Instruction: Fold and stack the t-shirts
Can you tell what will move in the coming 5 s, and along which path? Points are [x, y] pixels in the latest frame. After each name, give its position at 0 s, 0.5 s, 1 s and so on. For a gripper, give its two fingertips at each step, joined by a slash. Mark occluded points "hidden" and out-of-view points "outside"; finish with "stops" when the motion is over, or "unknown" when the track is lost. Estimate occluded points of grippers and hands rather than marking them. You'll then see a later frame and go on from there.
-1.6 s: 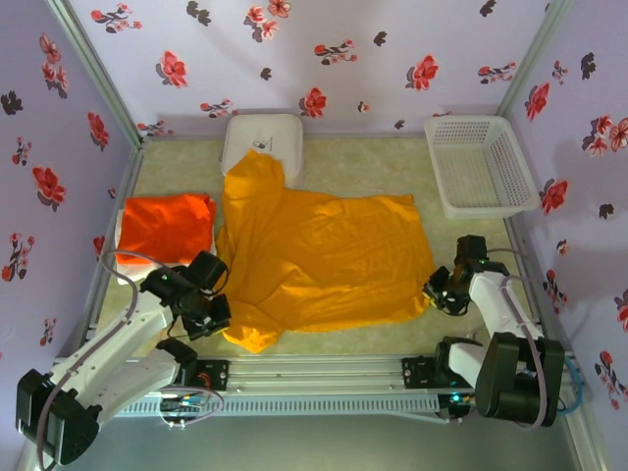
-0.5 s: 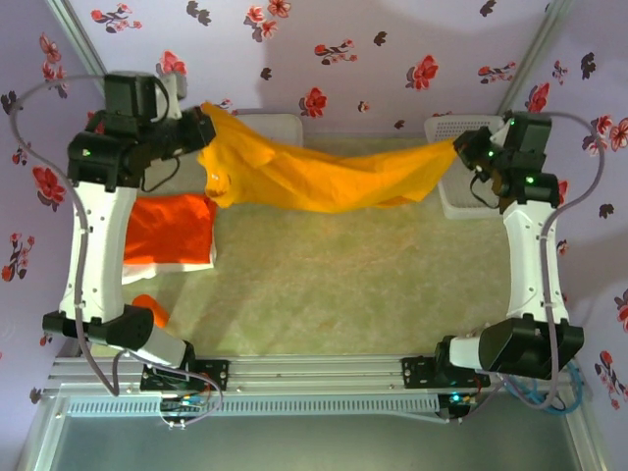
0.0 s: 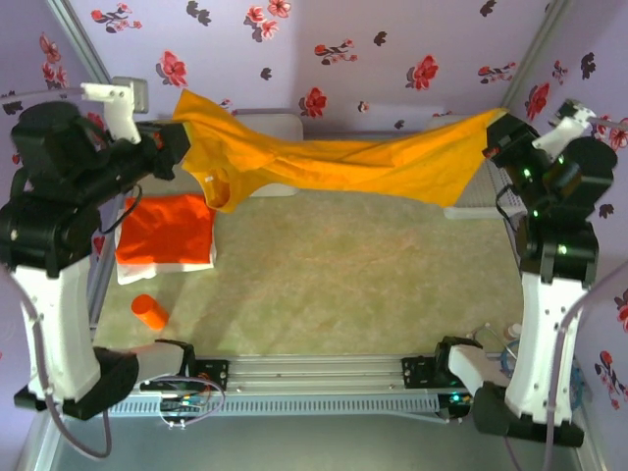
yellow-orange t-shirt: [329, 159] [333, 233] [329, 283] [318, 269] [313, 251] [312, 250] [314, 255] [315, 258] [317, 259] [319, 260] [328, 266]
robot's left gripper: [182, 117]/[183, 117] [138, 156]/[138, 156] [203, 170]/[204, 170] [233, 190]/[233, 190] [230, 156]/[230, 156] [232, 181]/[232, 181] [227, 202]/[227, 202] [231, 228]/[231, 228] [213, 253]/[225, 244] [218, 259]/[232, 252] [212, 230]/[225, 224]
robot's right gripper: [502, 114]/[502, 114] [534, 160]/[534, 160] [471, 188]/[472, 188] [426, 202]/[426, 202] [428, 175]/[428, 175] [423, 191]/[423, 191] [426, 204]/[426, 204] [426, 203]/[426, 203] [408, 203]/[423, 216] [405, 247]/[419, 257] [429, 267]/[442, 276]

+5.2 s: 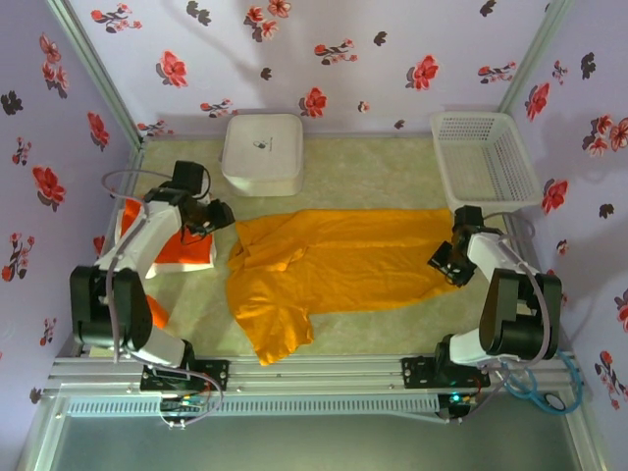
robot's left gripper: [217, 222]/[228, 217] [226, 223]/[237, 217] [236, 220]/[243, 216] [239, 211]/[239, 211] [227, 202]/[227, 202] [215, 194]/[221, 190] [214, 209]/[227, 201] [238, 252]/[248, 247] [244, 255]/[251, 251] [250, 253]/[250, 253] [253, 251]/[253, 251]
robot's right gripper: [437, 266]/[451, 276] [413, 232]/[433, 244] [402, 226]/[418, 235] [405, 225]/[418, 233] [408, 226]/[420, 233] [408, 226]/[421, 233] [401, 218]/[421, 230] [399, 206]/[419, 219] [399, 209]/[418, 221] [399, 212]/[417, 224] [399, 216]/[418, 227]

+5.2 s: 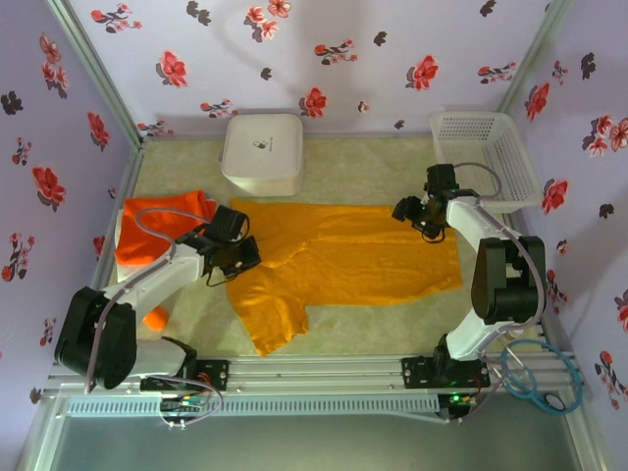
robot's left gripper: [256, 256]/[256, 256] [235, 262]/[250, 257] [237, 253]/[251, 250] [230, 248]/[242, 246] [227, 246]/[239, 244] [225, 238]/[242, 234] [228, 270]/[247, 264] [243, 330]/[259, 322] [261, 345]/[271, 339] [256, 346]/[269, 339] [255, 347]/[267, 341]
robot's right gripper: [400, 216]/[419, 227] [398, 221]/[423, 235] [394, 246]/[422, 263] [390, 238]/[418, 255] [391, 241]/[418, 258] [400, 241]/[428, 259] [418, 248]/[441, 268] [417, 254]/[439, 273] [418, 254]/[439, 273] [431, 267]/[449, 285] [443, 281]/[453, 294]

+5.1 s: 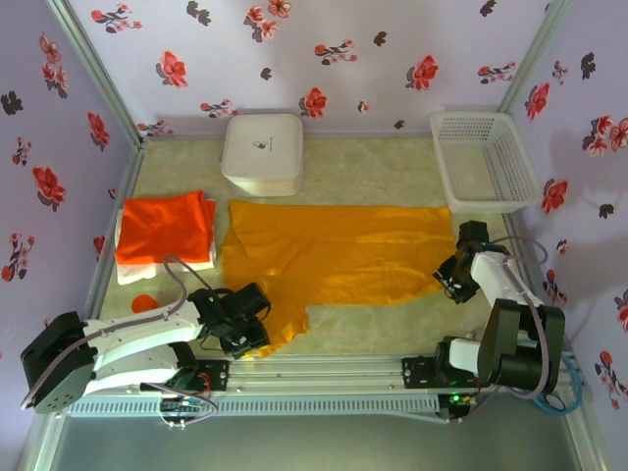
yellow-orange t-shirt: [329, 261] [329, 261] [329, 261] [329, 261] [333, 258] [337, 249] [339, 240] stops
robot's left gripper: [256, 347]/[266, 341] [257, 345]/[264, 342] [258, 344]/[260, 343] [257, 336]/[257, 336] [250, 300]/[251, 300] [241, 251]/[241, 251] [234, 227]/[234, 227] [234, 223]/[234, 223] [237, 220]/[237, 220] [240, 217]/[240, 217] [240, 211]/[243, 210]
robot's right gripper: [443, 281]/[453, 292] [444, 271]/[451, 280] [447, 275]/[447, 275] [450, 281]/[450, 281] [452, 286]/[452, 286] [454, 272]/[454, 272] [456, 249]/[457, 250] [451, 242]/[451, 242] [443, 230]/[454, 243] [438, 223]/[450, 236] [437, 223]/[449, 237]

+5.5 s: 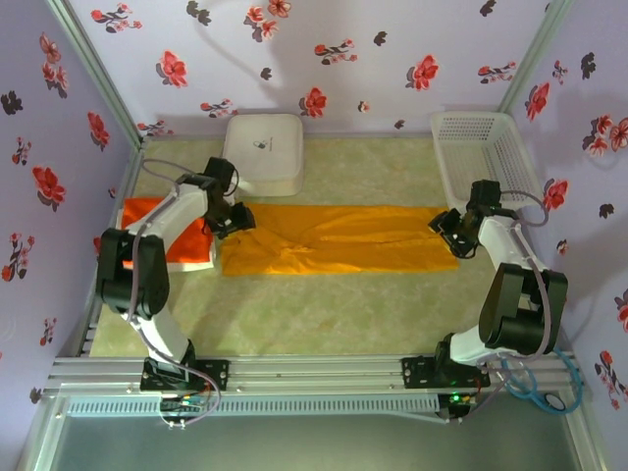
yellow-orange t-shirt: [339, 238] [339, 238] [339, 238] [339, 238] [339, 238] [339, 238] [339, 238] [339, 238] [355, 250] [376, 261] [389, 256]
robot's left gripper: [237, 230]/[250, 225] [264, 245]/[277, 235] [268, 251]/[281, 240] [269, 251]/[281, 240] [273, 243]/[285, 232] [283, 210]/[295, 200] [266, 221]/[281, 214] [249, 254]/[265, 250] [260, 244]/[275, 242] [307, 232]/[321, 232] [330, 214]/[343, 215]
robot's right gripper: [435, 228]/[447, 241] [434, 230]/[445, 243] [434, 229]/[446, 243] [434, 229]/[446, 243] [434, 230]/[445, 243] [434, 231]/[445, 244] [416, 220]/[429, 230] [409, 222]/[420, 227] [402, 246]/[415, 250] [376, 293]/[391, 295] [364, 285]/[380, 287]

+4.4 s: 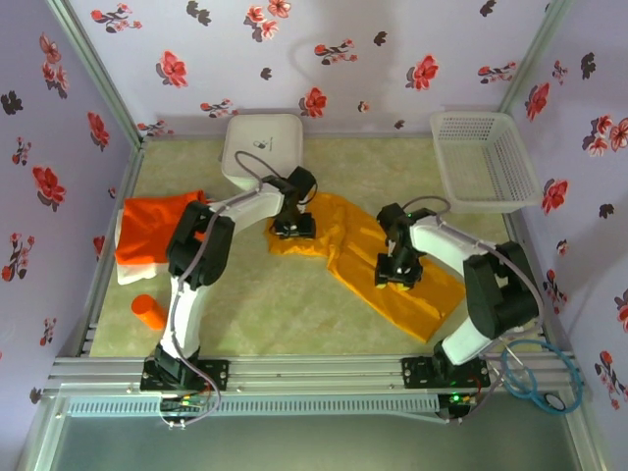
yellow-orange t-shirt: [371, 262] [386, 257] [394, 254] [394, 253] [399, 247] [406, 239] [408, 236] [408, 236] [408, 236] [404, 236] [399, 236]
robot's left gripper: [297, 235]/[310, 235] [328, 218]/[340, 218] [324, 209]/[338, 211] [281, 204]/[298, 205] [273, 243]/[288, 241] [314, 270]/[329, 269] [366, 288]/[380, 286] [388, 303]/[397, 302] [391, 307]/[402, 306] [394, 307]/[401, 306] [393, 303]/[393, 303]
robot's right gripper: [383, 284]/[397, 286] [367, 300]/[382, 301] [366, 229]/[384, 231] [341, 208]/[358, 207] [333, 197]/[349, 198] [361, 159]/[376, 168] [360, 145]/[384, 155] [393, 174]/[418, 185] [404, 179]/[428, 192] [416, 180]/[440, 194] [417, 188]/[441, 202]

